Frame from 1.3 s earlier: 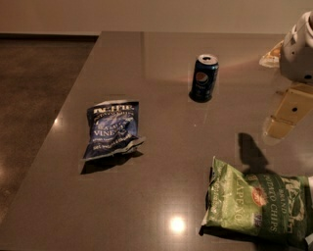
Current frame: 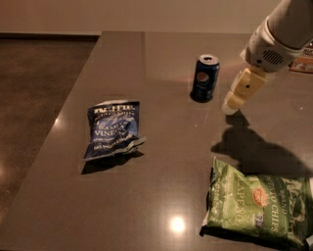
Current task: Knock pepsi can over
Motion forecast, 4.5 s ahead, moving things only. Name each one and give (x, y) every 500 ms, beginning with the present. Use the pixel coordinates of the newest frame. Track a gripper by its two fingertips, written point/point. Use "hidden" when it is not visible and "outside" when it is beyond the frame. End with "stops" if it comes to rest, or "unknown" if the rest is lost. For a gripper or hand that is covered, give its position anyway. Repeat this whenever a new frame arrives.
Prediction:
blue pepsi can: (205, 78) (204, 78) (204, 78) (204, 78) (202, 78) (205, 73) (211, 76) (213, 86) (215, 96) (215, 99)
robot gripper: (227, 112)/(234, 87) (213, 100)/(222, 78) (199, 91)/(210, 71) (194, 88)/(203, 70) (194, 82)/(198, 72) (196, 77)/(199, 67) (202, 80)/(203, 69) (205, 91)/(206, 78) (207, 102)/(208, 88) (206, 109)/(207, 94)

